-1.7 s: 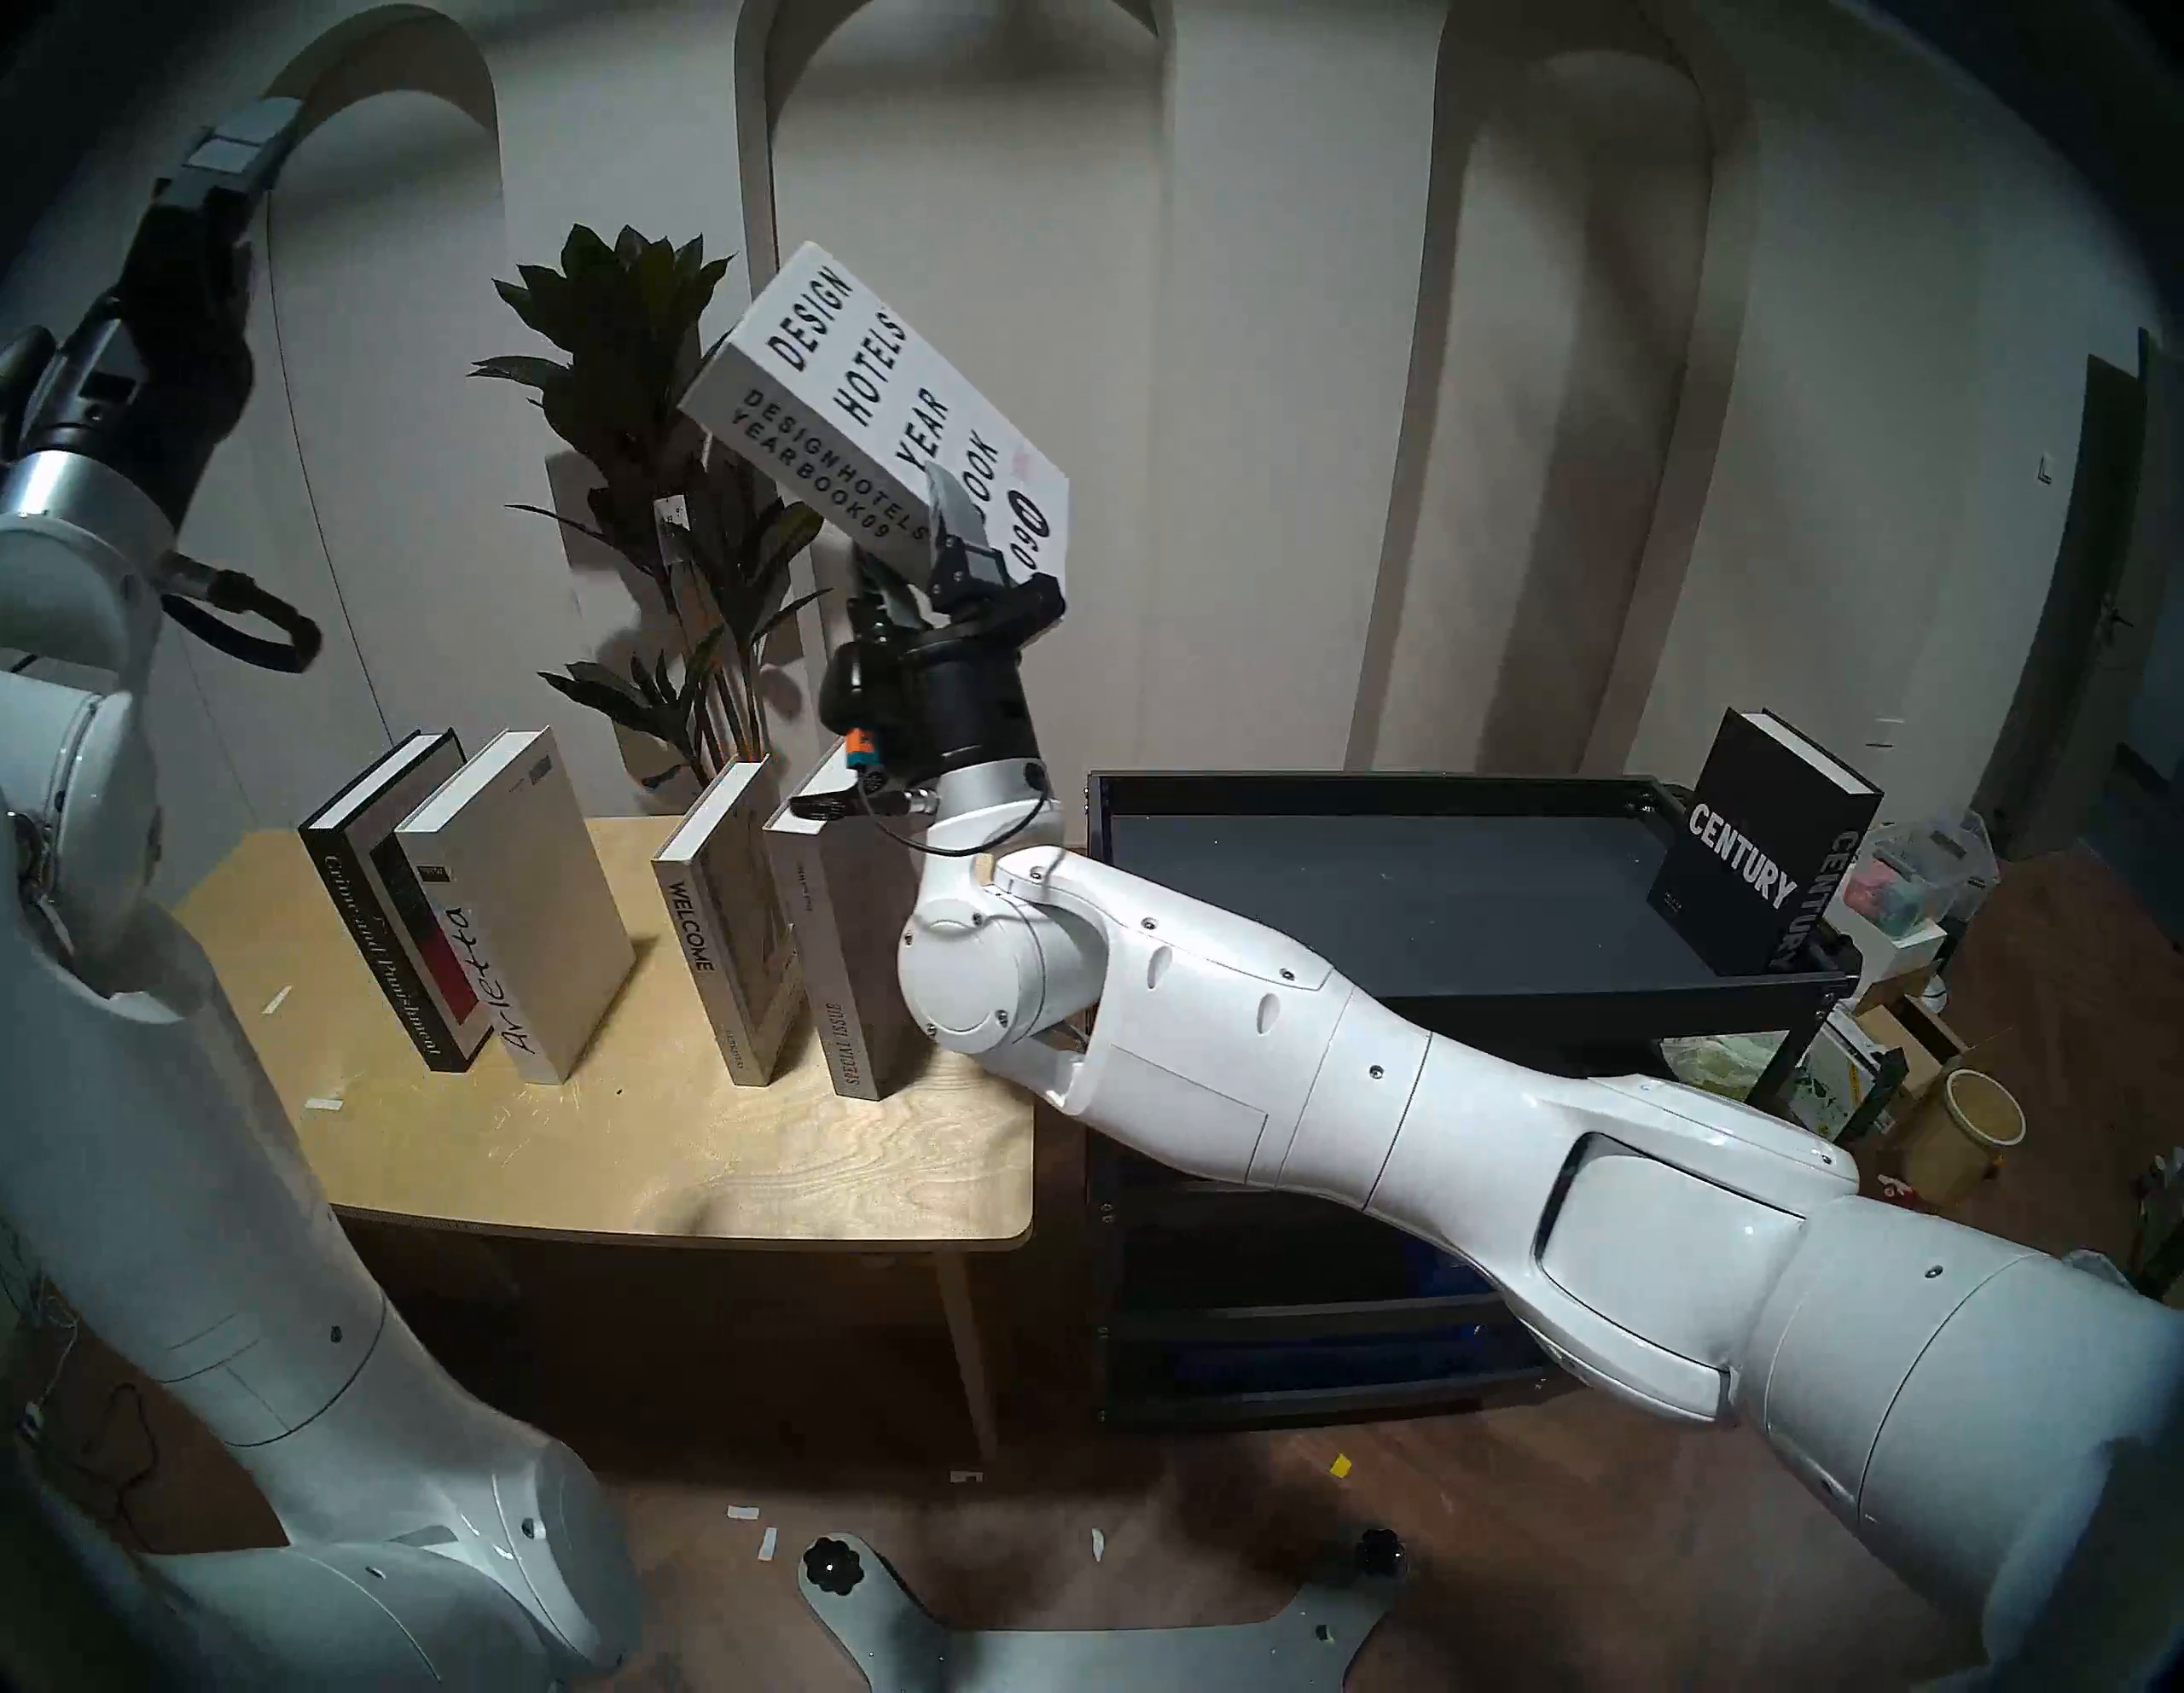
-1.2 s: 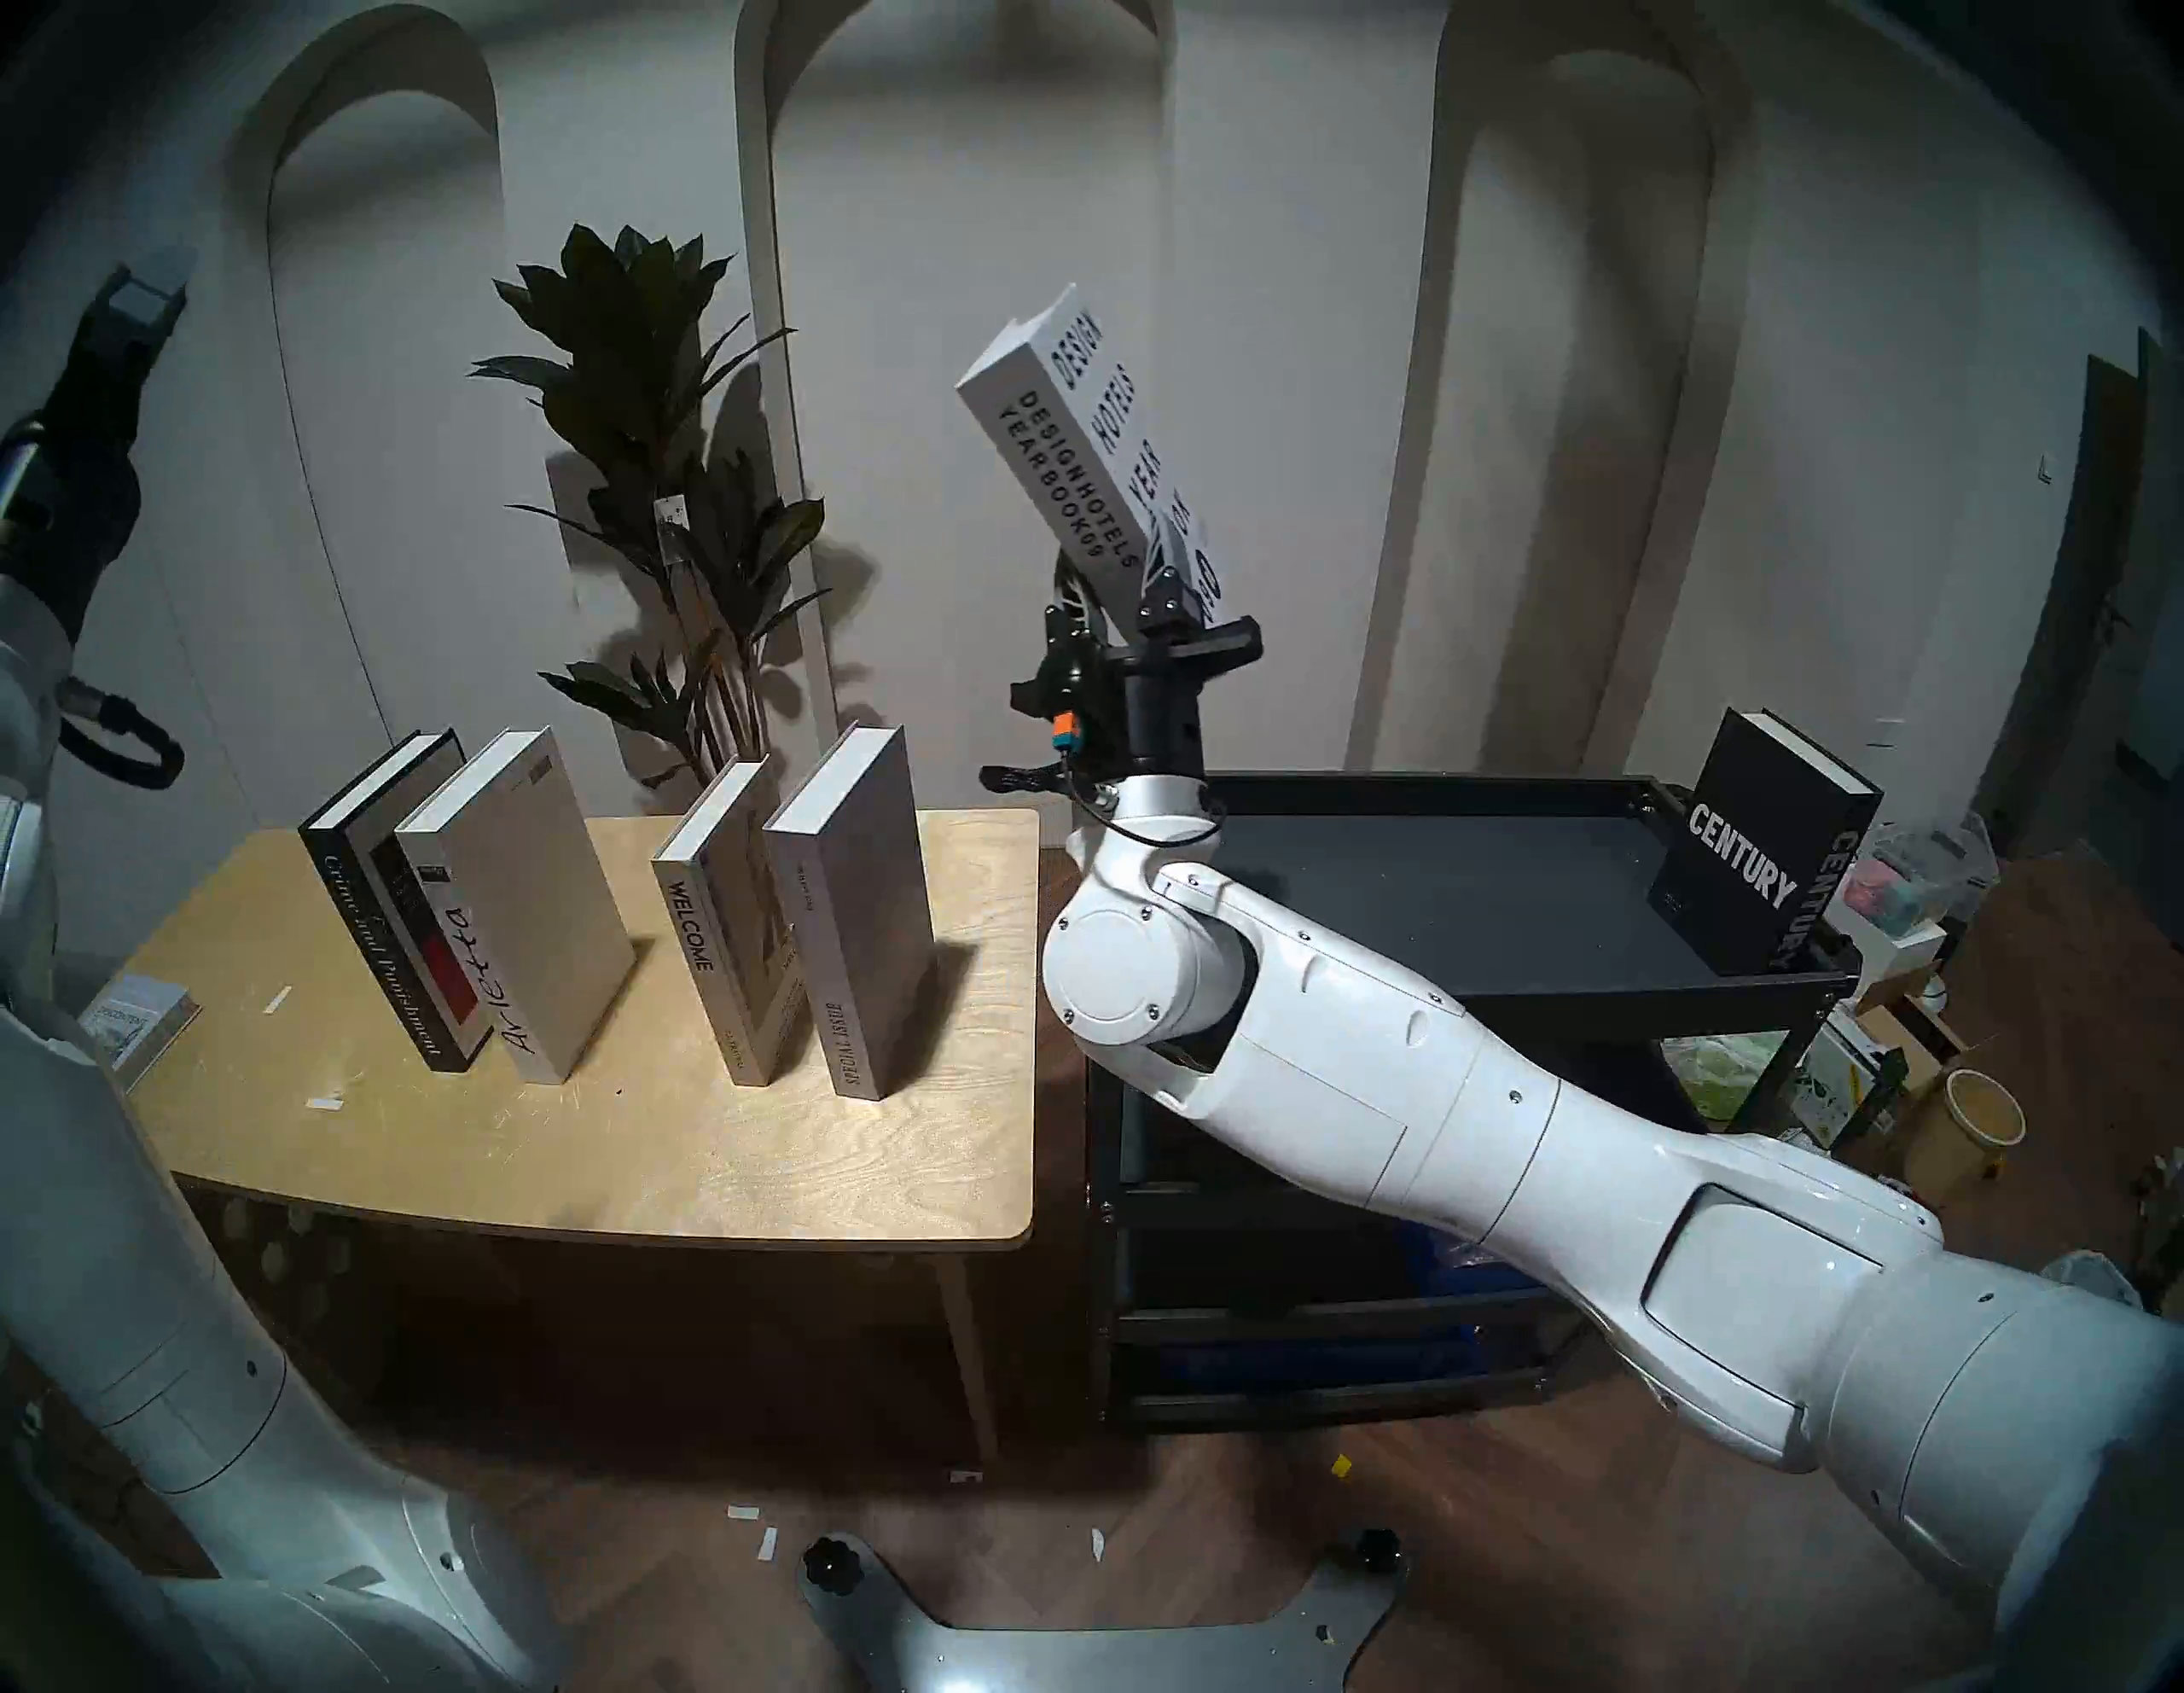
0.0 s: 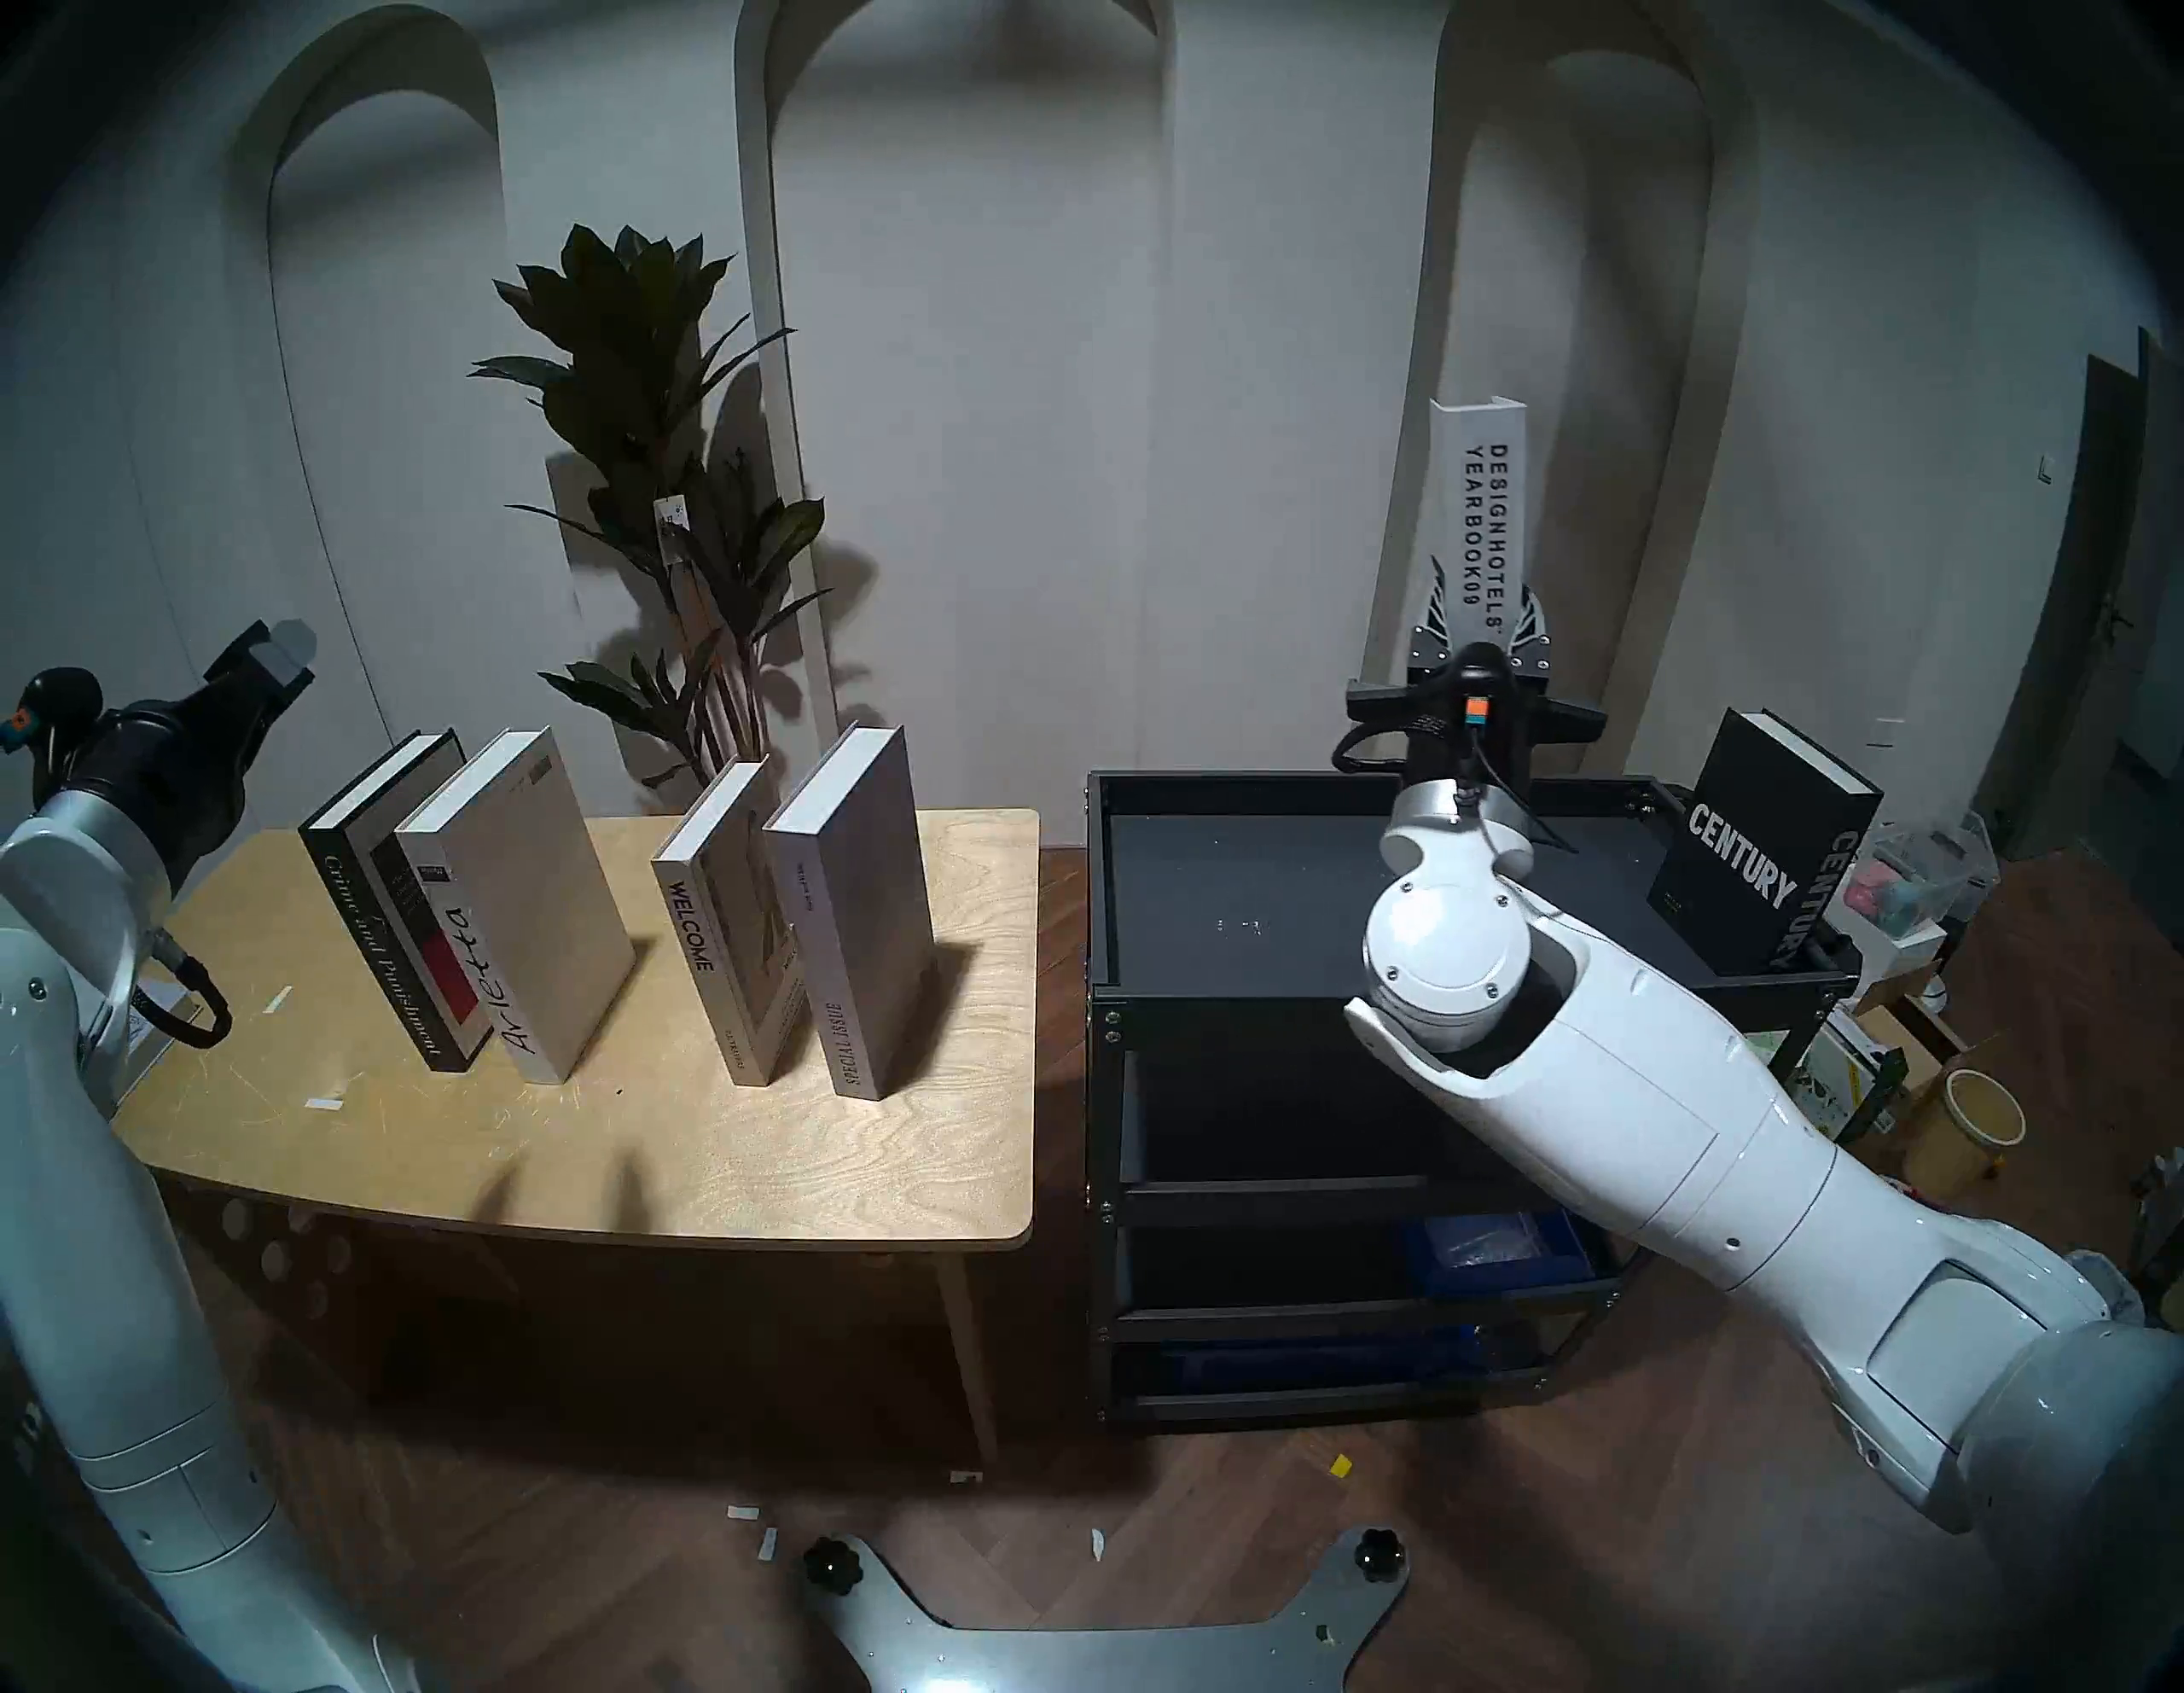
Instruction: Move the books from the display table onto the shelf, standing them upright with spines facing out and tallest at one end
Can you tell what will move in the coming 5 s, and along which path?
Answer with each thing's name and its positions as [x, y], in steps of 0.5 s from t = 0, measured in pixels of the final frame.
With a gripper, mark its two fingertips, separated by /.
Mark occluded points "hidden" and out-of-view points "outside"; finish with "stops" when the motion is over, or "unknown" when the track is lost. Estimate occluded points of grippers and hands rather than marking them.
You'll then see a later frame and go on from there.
white Design Hotels book: [1474, 563] [1533, 639] [1576, 702] [1558, 712] [1540, 723] [1554, 725] [1591, 721] [1627, 718] [1637, 728] [1619, 750] [1611, 776]
robot's left gripper: [206, 707]/[279, 625] [219, 765]/[301, 694] [226, 796]/[314, 732] [252, 814]/[347, 758] [273, 819]/[375, 774] [317, 816]/[428, 788] [328, 816]/[443, 810] [332, 789]/[451, 805] [325, 774]/[448, 801] stops
robot's right gripper: [1476, 572]/[1424, 570] [1571, 672]/[1523, 668] [1602, 704]/[1557, 705] [1599, 697]/[1556, 703] [1573, 714]/[1533, 724] [1608, 692]/[1570, 695] [1657, 689]/[1622, 687] [1689, 712]/[1654, 715] [1675, 722]/[1638, 729] [1665, 753]/[1628, 755] [1628, 769]/[1592, 773]

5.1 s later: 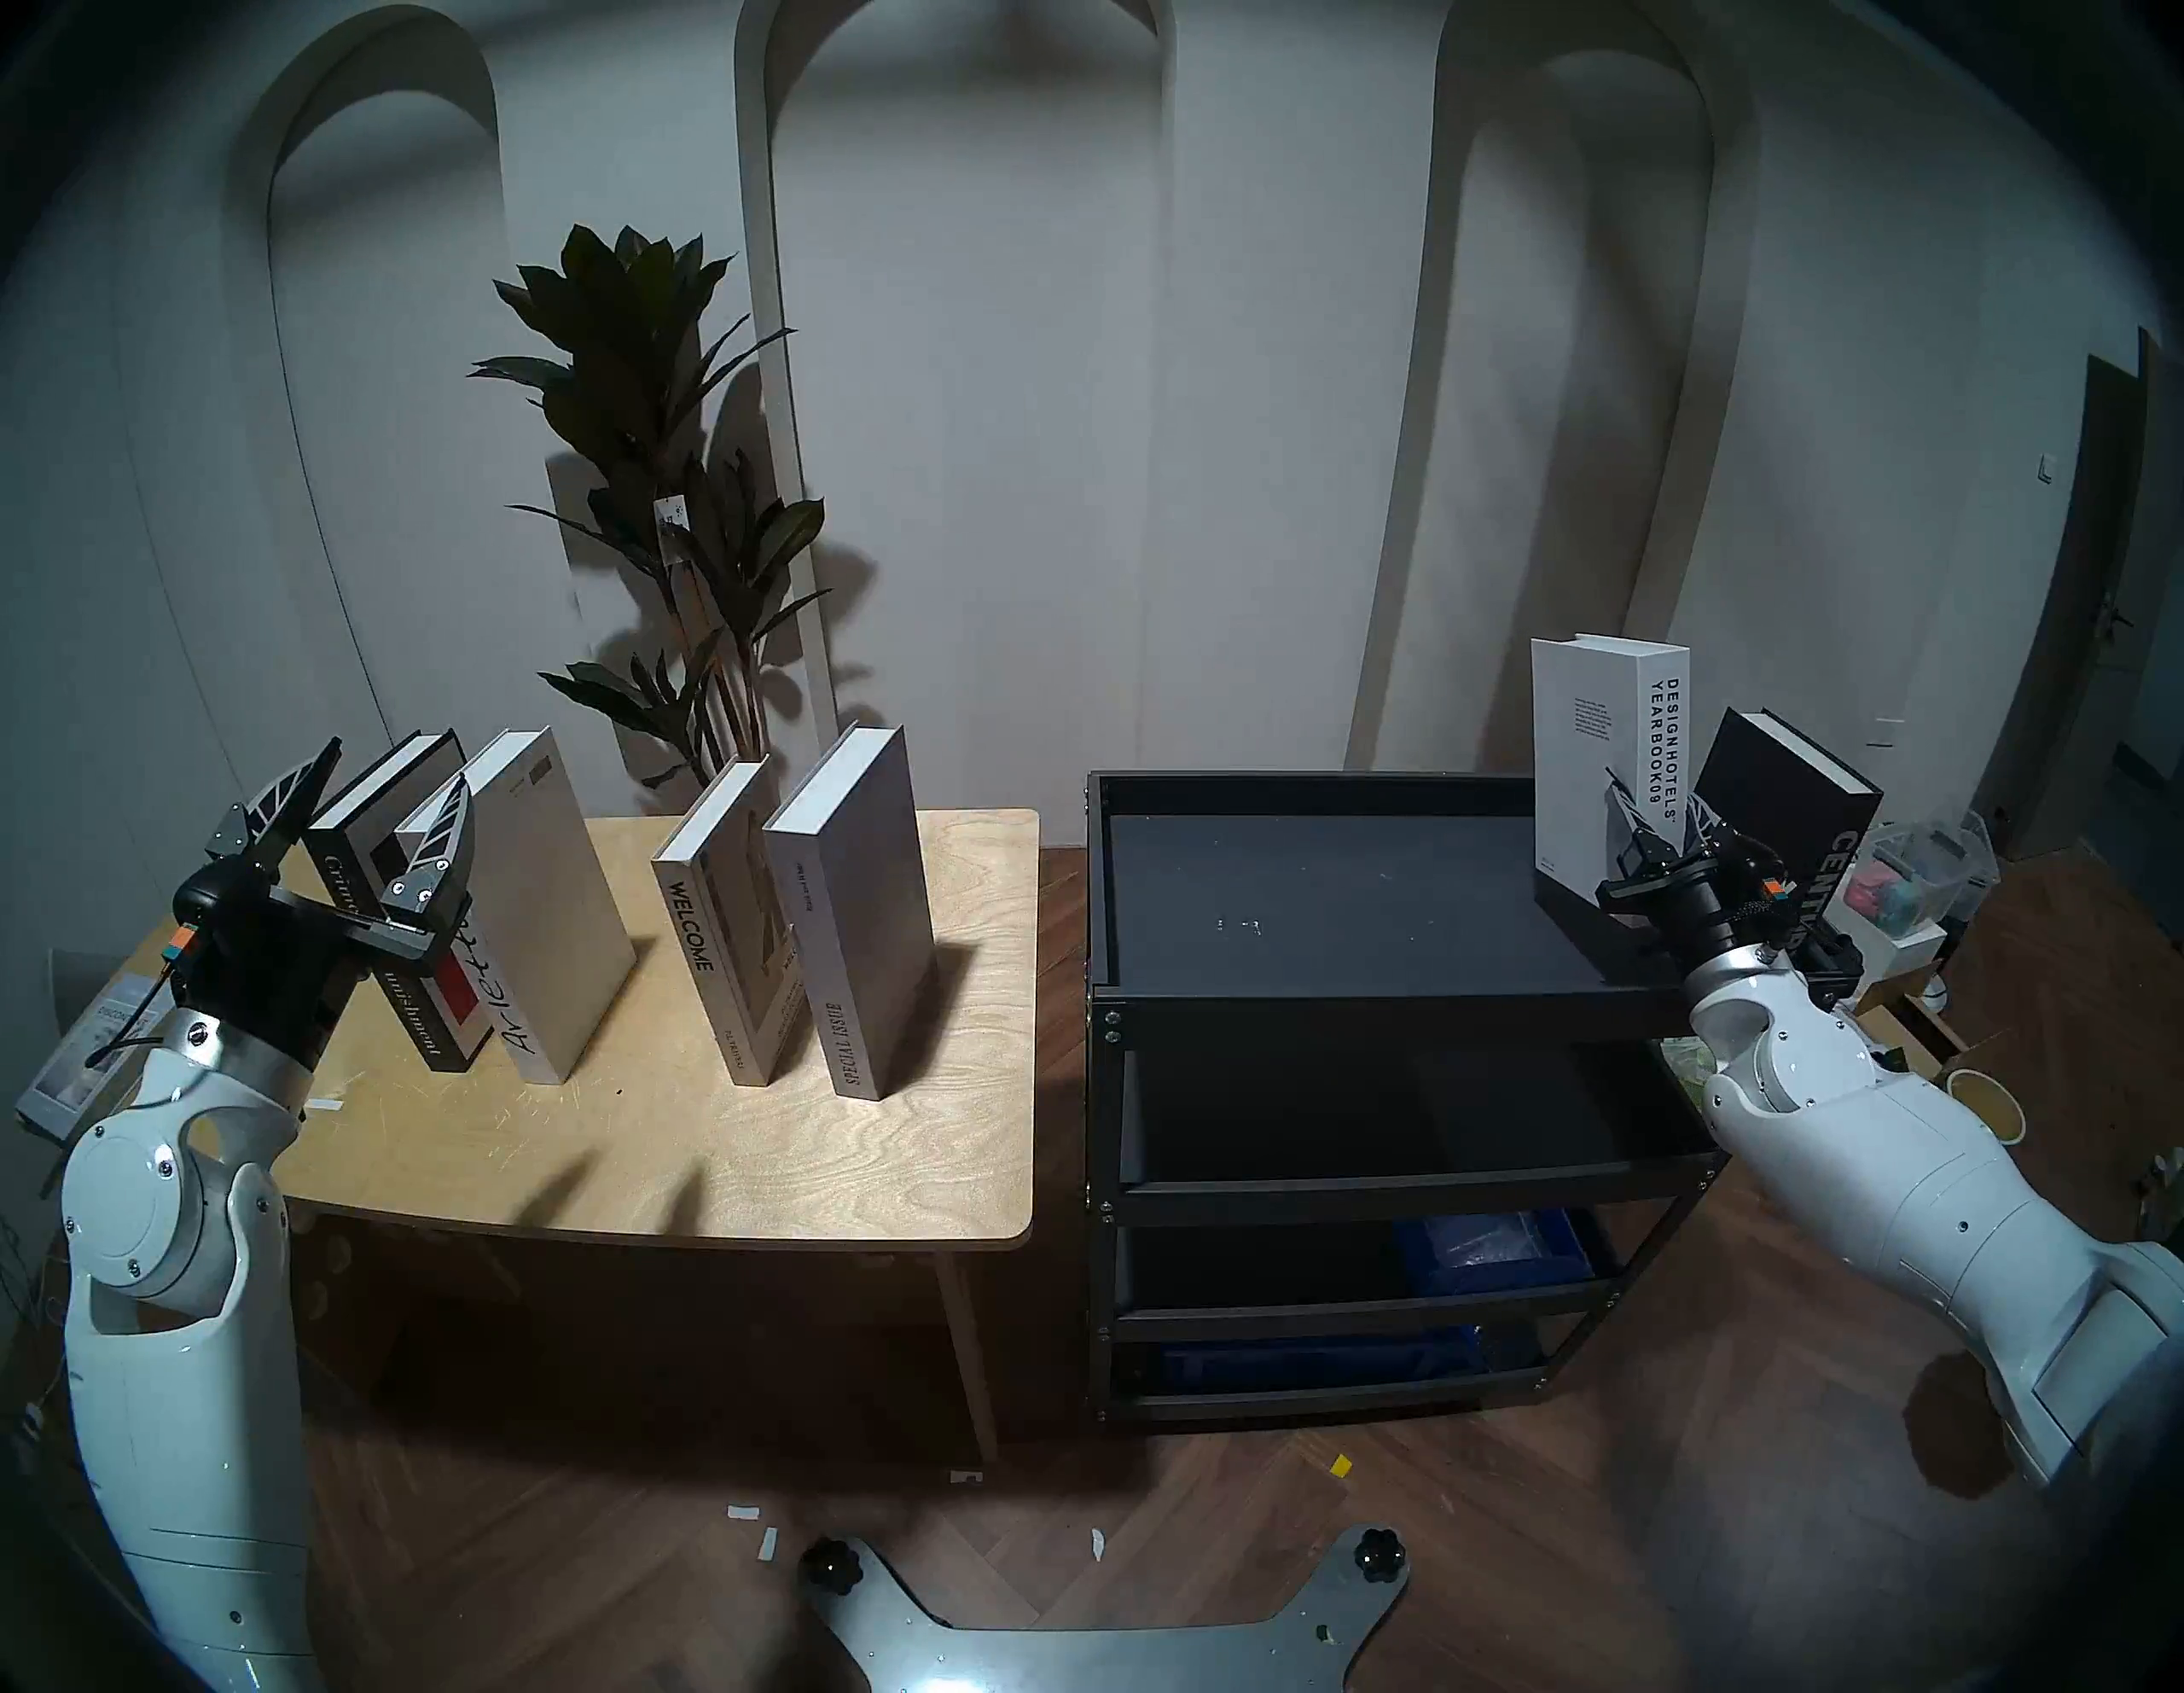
white Design Hotels book: [1611, 782] [1659, 829] [1656, 829] [1679, 843] [1710, 853] stops
robot's left gripper: [324, 758]/[449, 790] [321, 757]/[445, 788] [320, 756]/[444, 787] [319, 756]/[443, 786] [319, 756]/[443, 786] [319, 756]/[443, 786] [318, 756]/[443, 786] [318, 758]/[442, 787] [324, 785]/[444, 816] [312, 824]/[431, 856] [292, 834]/[410, 864]
robot's right gripper: [1636, 773]/[1601, 777] [1689, 820]/[1655, 823] [1680, 844]/[1647, 848] [1698, 862]/[1665, 862] [1729, 903]/[1685, 900] [1743, 912]/[1660, 906] [1763, 870]/[1679, 860] [1853, 815]/[1771, 792] [1823, 806]/[1741, 782] [1618, 855]/[1545, 836] [1396, 917]/[1333, 895]

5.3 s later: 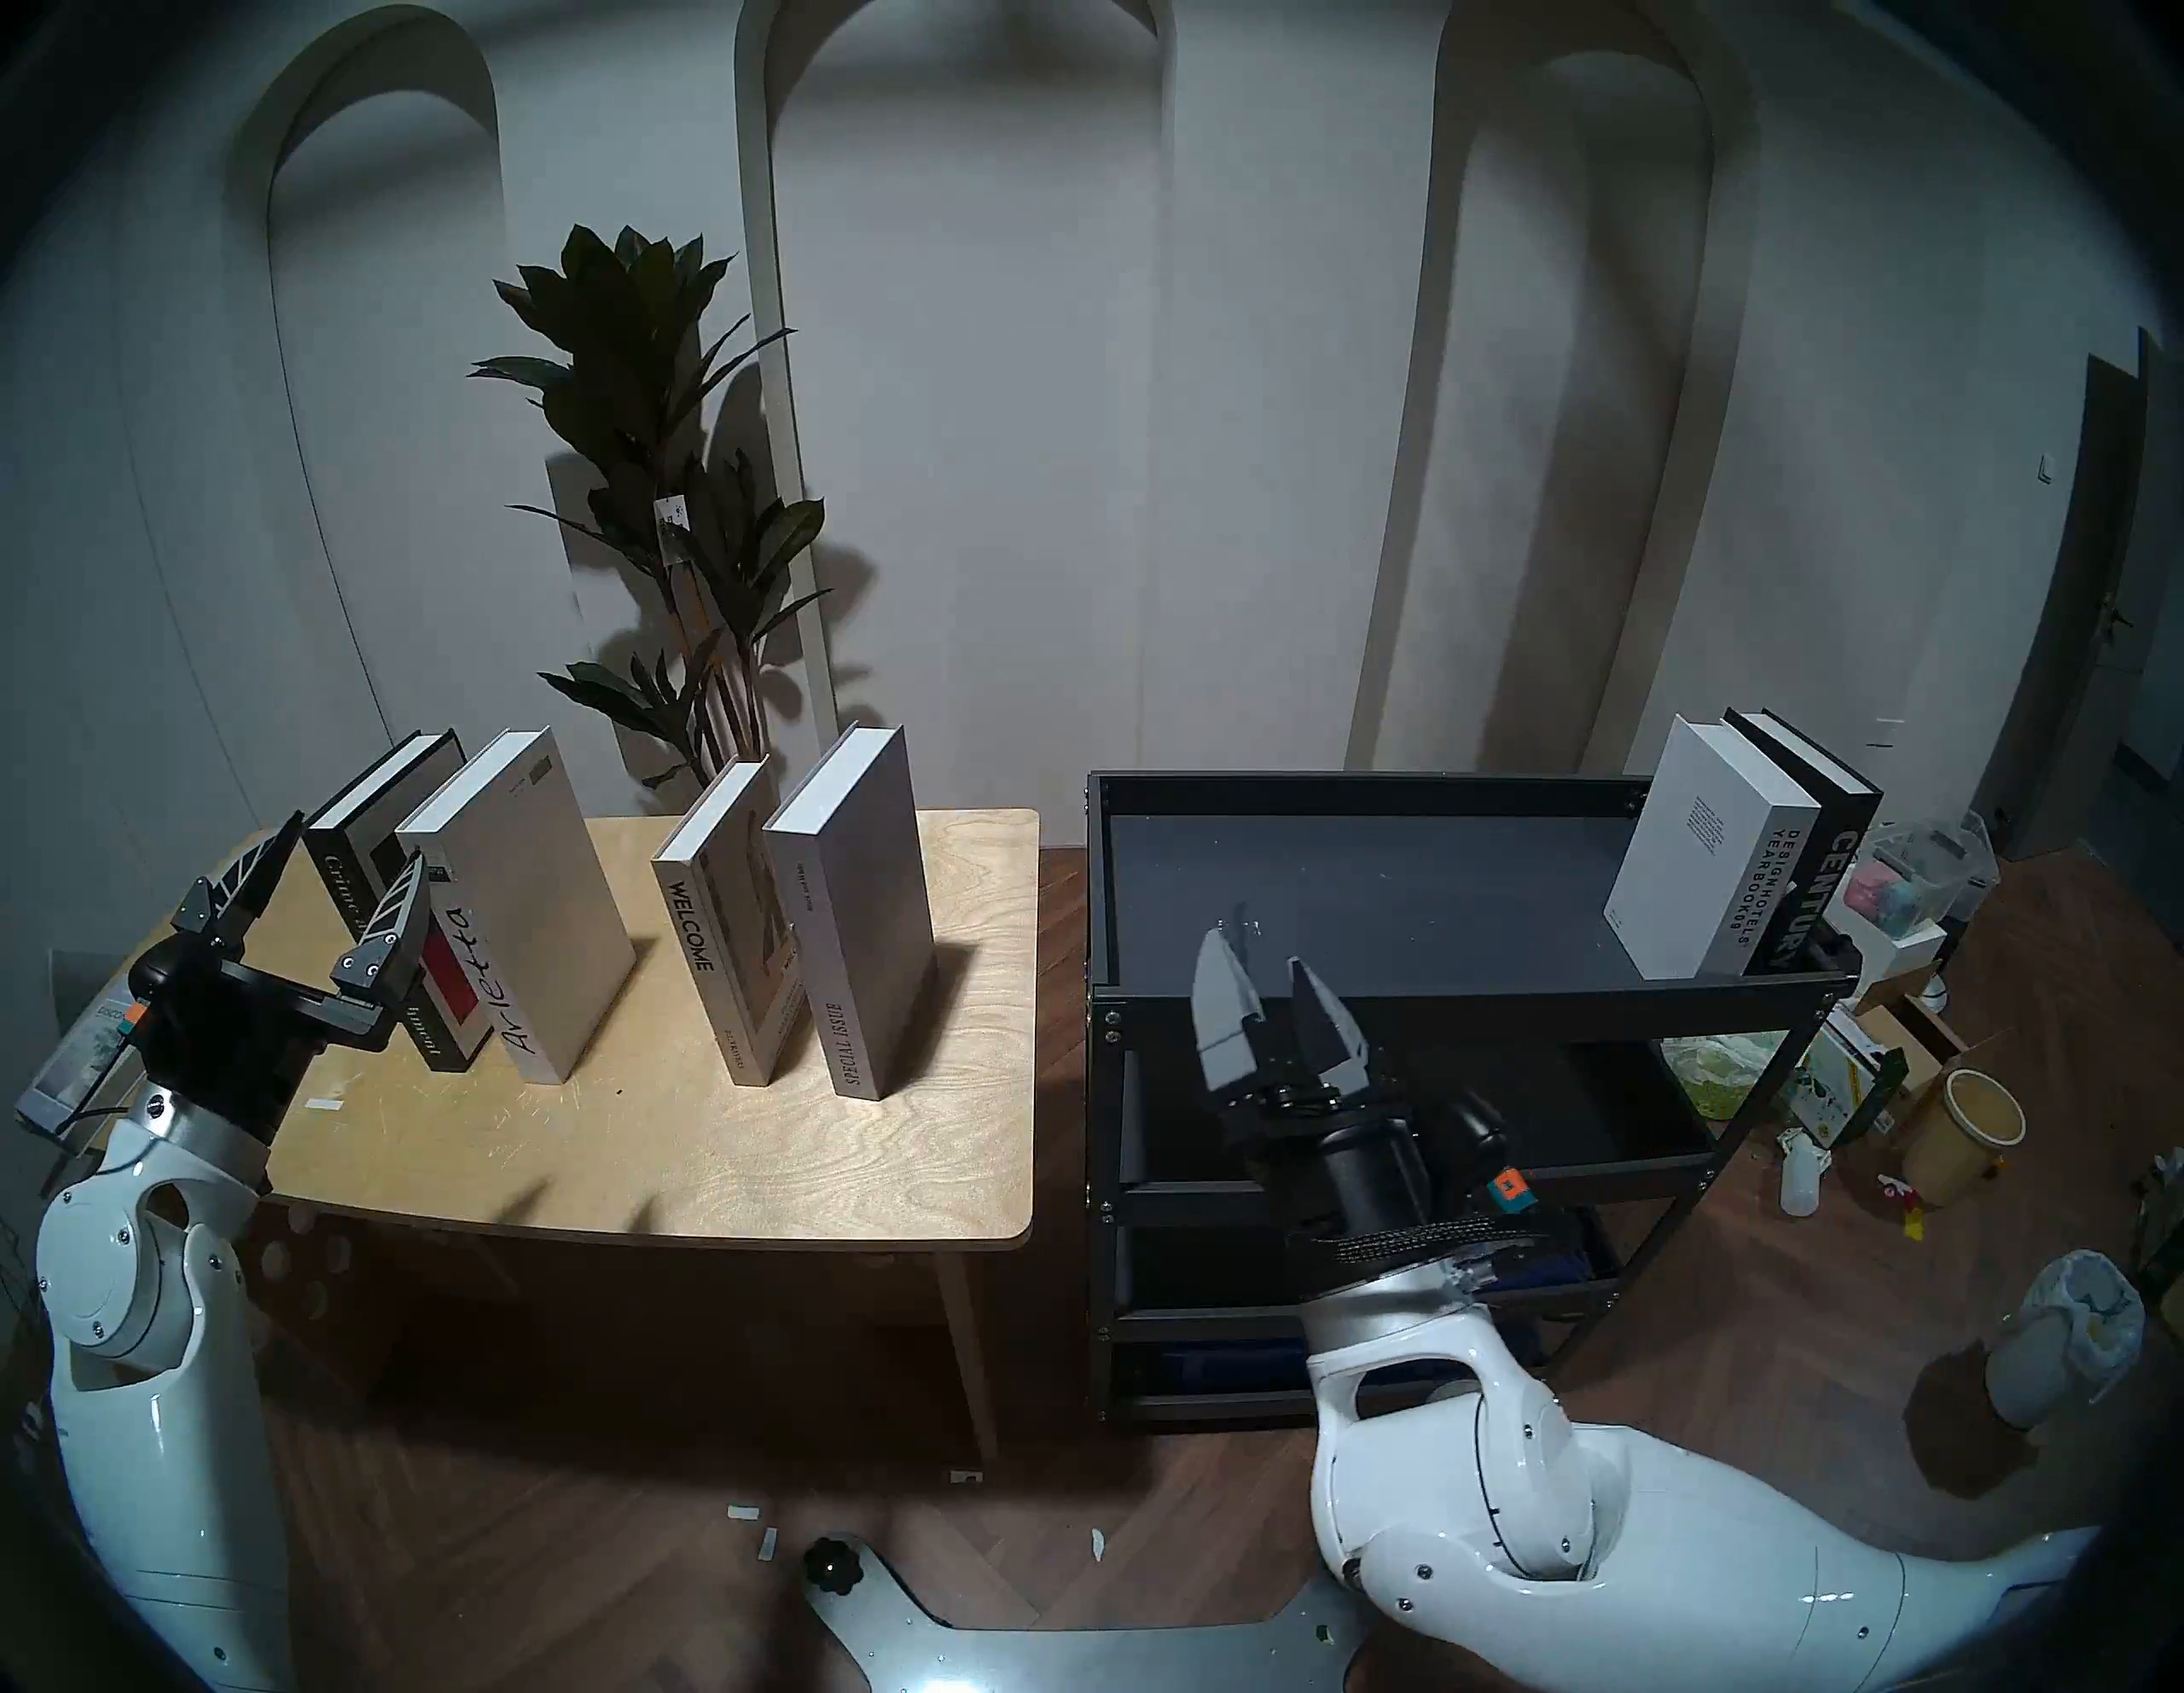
robot's right gripper: [1274, 964]/[1202, 939] [1142, 1009]/[1042, 1002] [1101, 978]/[986, 978] [1083, 942]/[957, 948] [987, 932]/[857, 955] [898, 948]/[771, 973] [855, 974]/[730, 985] [803, 965]/[676, 969] [774, 926]/[650, 930] [755, 922]/[636, 936] [728, 925]/[610, 948]

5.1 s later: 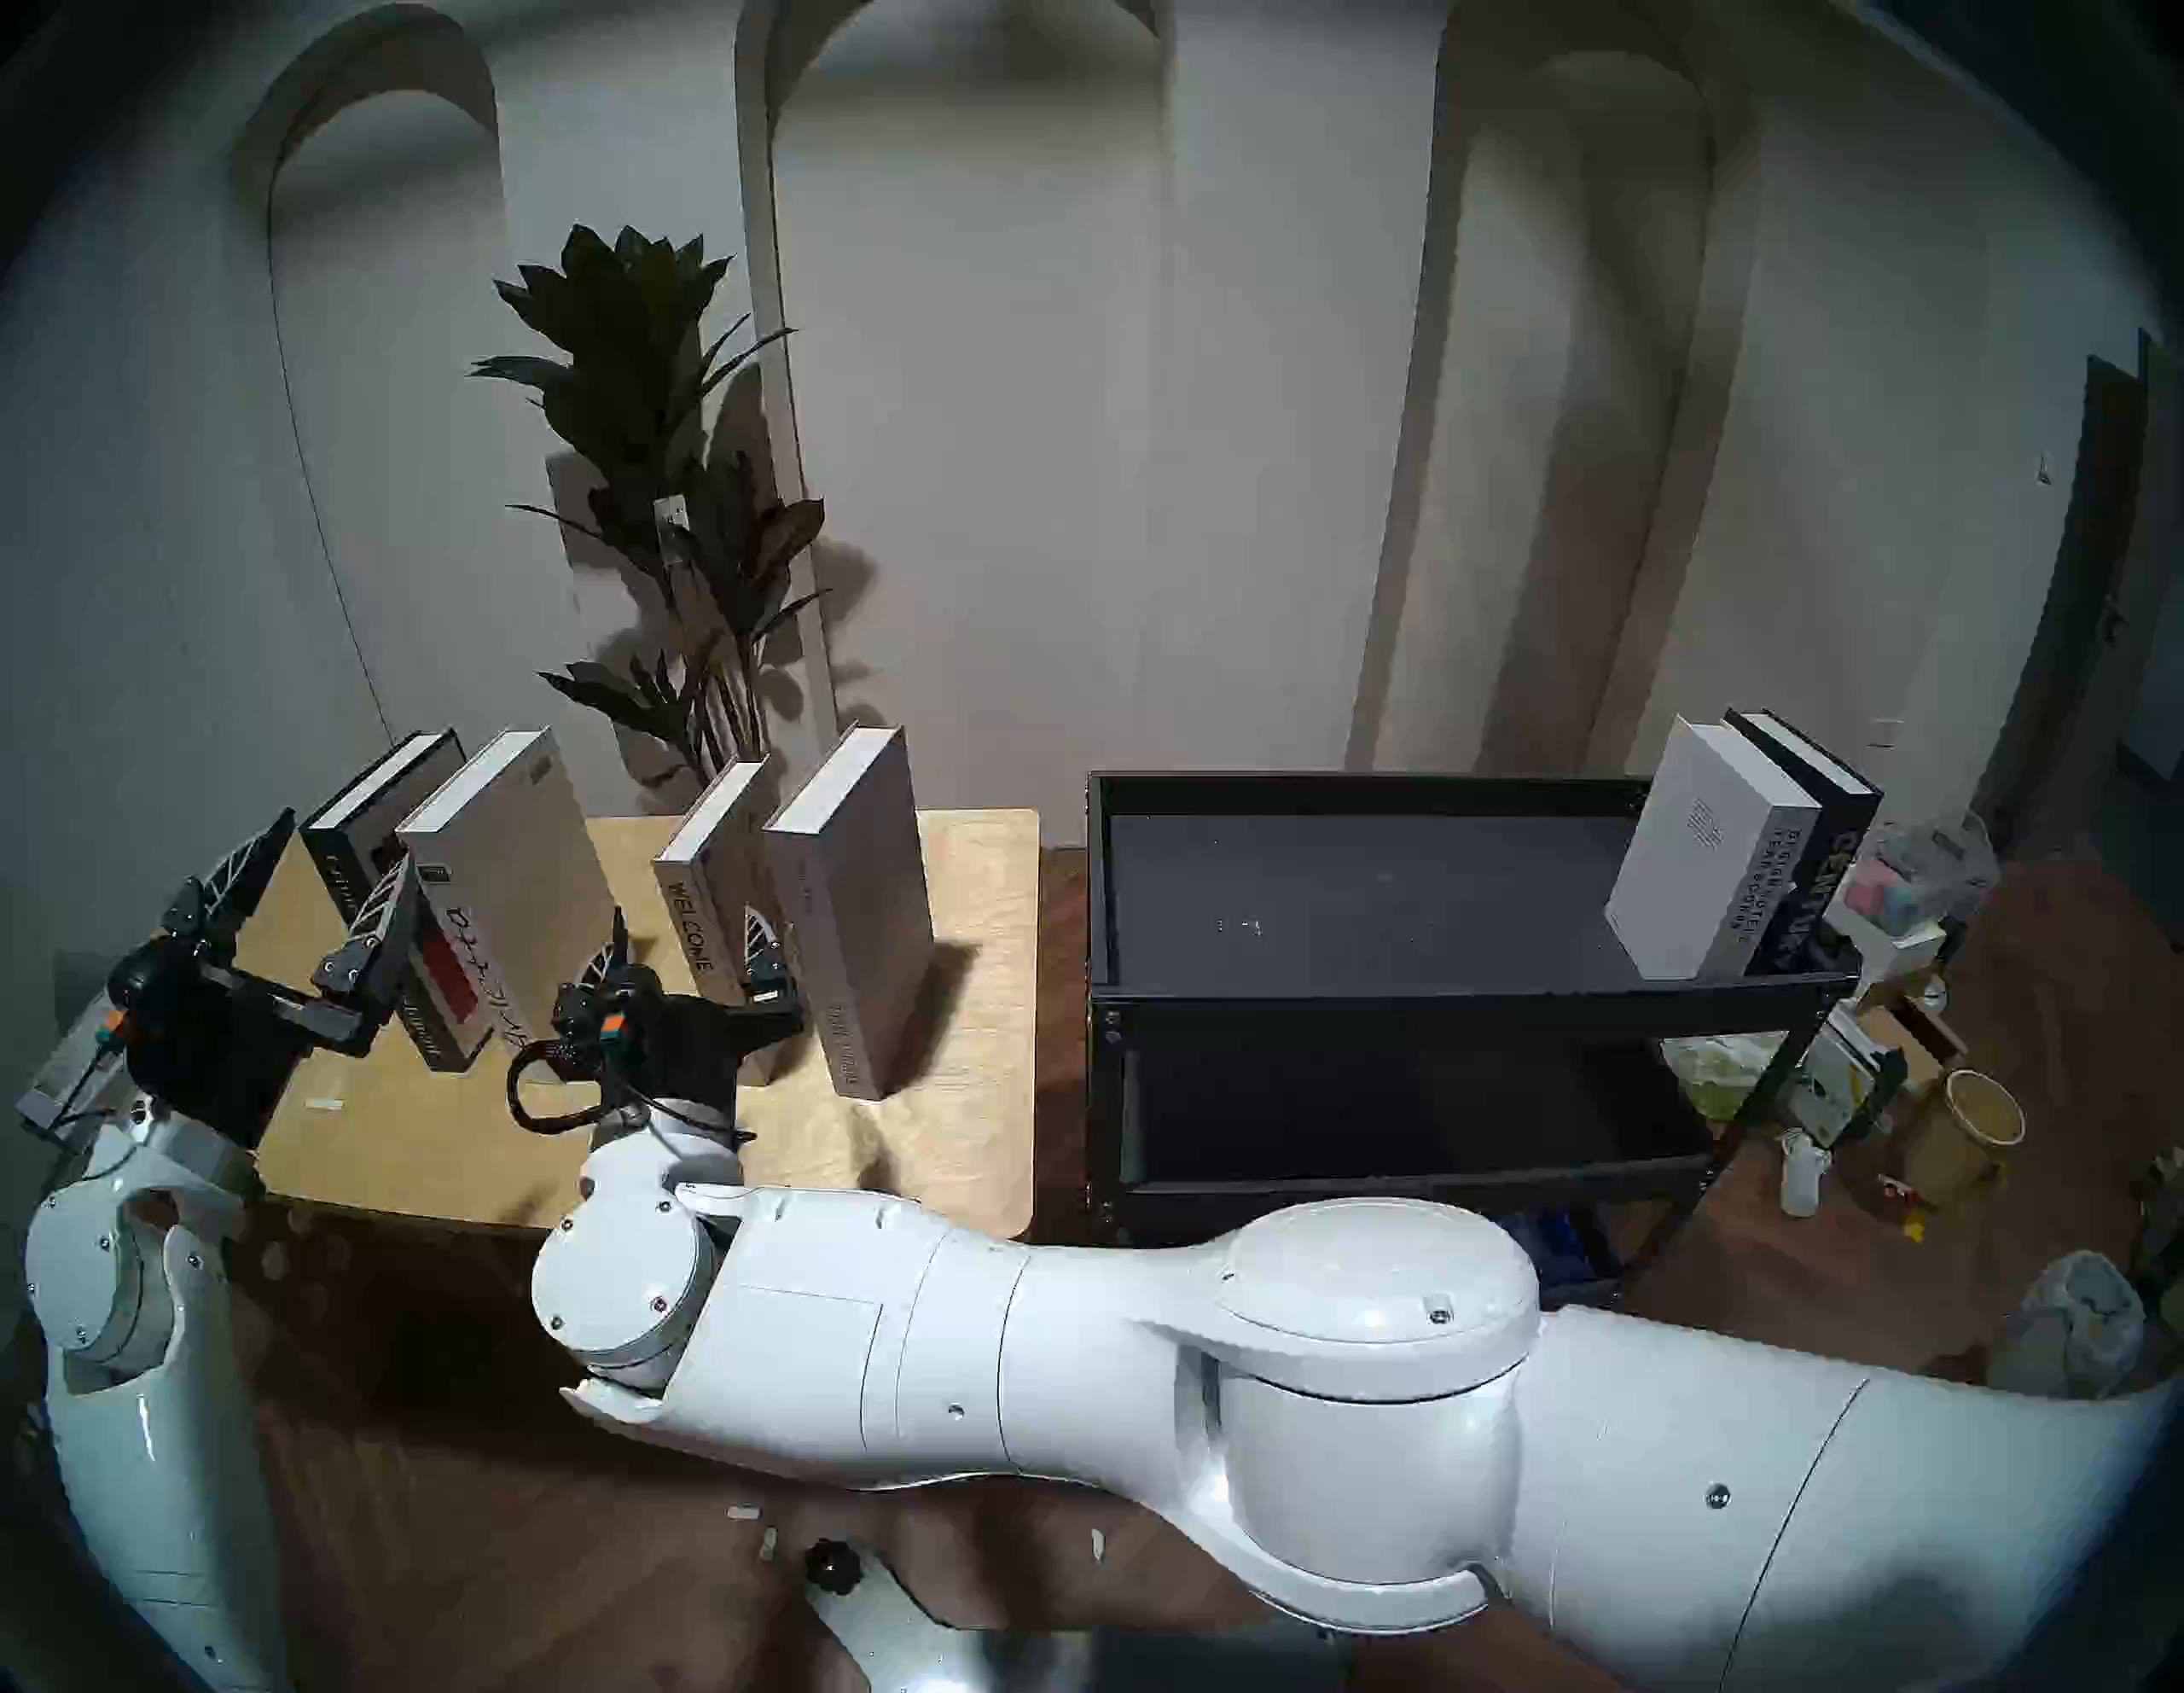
beige illustrated book: [734, 918] [734, 918] [734, 918] [734, 918] [734, 918] [736, 917] [732, 915] [710, 915] [689, 915] [664, 887] [636, 819]
robot's right gripper: [727, 921]/[609, 944] [744, 892]/[631, 916] [727, 881]/[615, 911] [712, 871]/[601, 904] [705, 866]/[596, 903] [723, 860]/[618, 898] [733, 860]/[639, 897] [690, 876]/[671, 883] [657, 870]/[637, 878] [614, 823]/[594, 831] [589, 757]/[567, 764]

